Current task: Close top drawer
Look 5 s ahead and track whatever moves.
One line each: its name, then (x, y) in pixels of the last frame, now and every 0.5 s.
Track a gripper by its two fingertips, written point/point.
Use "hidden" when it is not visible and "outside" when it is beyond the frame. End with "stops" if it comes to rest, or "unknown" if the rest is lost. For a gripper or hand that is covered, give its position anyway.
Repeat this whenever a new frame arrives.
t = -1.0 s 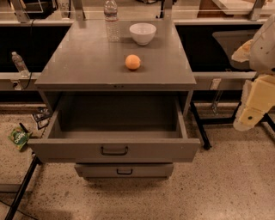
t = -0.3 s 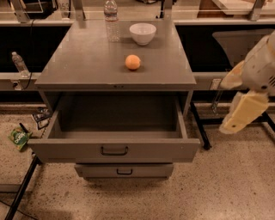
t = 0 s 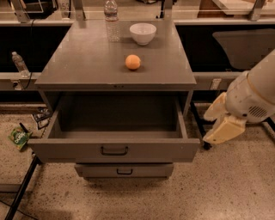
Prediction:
gray drawer with black handle: (116, 126) (116, 126) (116, 126) (116, 126) (116, 126) (116, 126) (116, 124) (117, 121) (117, 118) (117, 114) (118, 110)
robot gripper with yellow fingers: (205, 117)/(205, 139) (186, 146)/(186, 148) (172, 154)/(173, 156) (169, 157)/(170, 159) (163, 158)/(164, 161) (155, 158)/(156, 161) (151, 154)/(152, 157) (148, 148)/(149, 151) (146, 142)/(147, 145) (145, 137)/(146, 140) (144, 131)/(145, 134)

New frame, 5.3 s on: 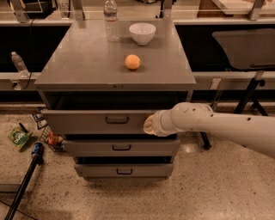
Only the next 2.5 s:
robot gripper with yellow fingers: (144, 127)/(145, 130) (145, 126)/(146, 129) (146, 125)/(147, 128) (147, 126)/(148, 129) (144, 119)/(145, 122) (140, 112)/(140, 114)

